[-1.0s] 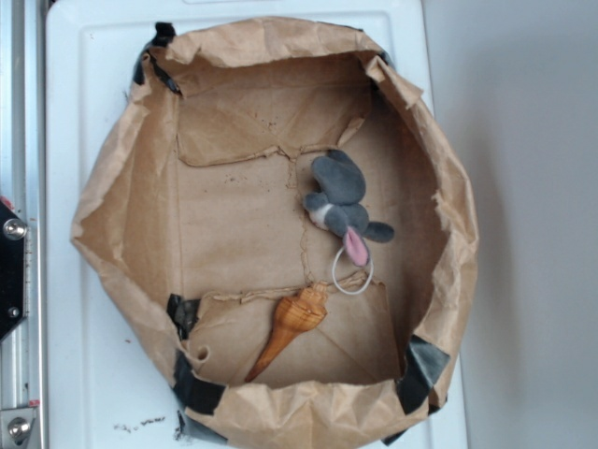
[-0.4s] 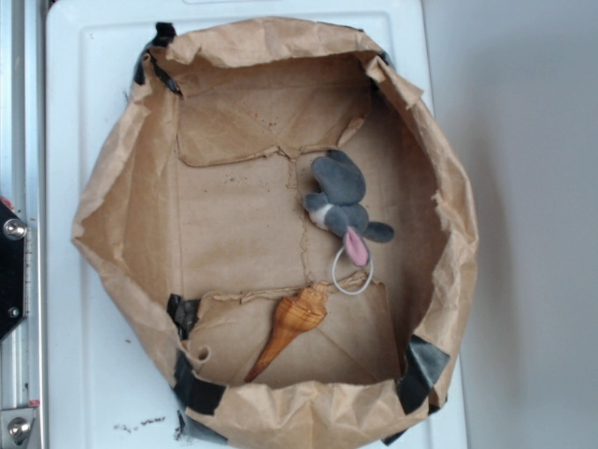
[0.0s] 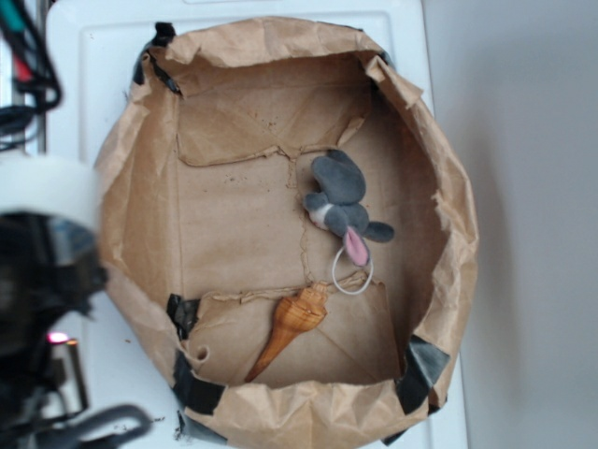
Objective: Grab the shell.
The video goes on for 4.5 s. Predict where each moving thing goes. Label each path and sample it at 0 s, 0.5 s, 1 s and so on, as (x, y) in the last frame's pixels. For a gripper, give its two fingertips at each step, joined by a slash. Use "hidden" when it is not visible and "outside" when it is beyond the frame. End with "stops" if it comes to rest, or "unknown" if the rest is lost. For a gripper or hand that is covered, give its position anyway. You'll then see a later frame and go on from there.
orange spiral seashell: (292, 326) (292, 326) (292, 326) (292, 326) (292, 326) (292, 326) (292, 326) (289, 325) (278, 322) (269, 252)
black robot gripper: outside (249, 283)/(245, 176) (273, 280)/(270, 173) (269, 278)/(259, 176) (241, 278)/(221, 181) (263, 317)/(251, 220) (289, 345)/(292, 256) (301, 333)/(312, 292) (287, 328)/(295, 291) (289, 257)/(280, 212)

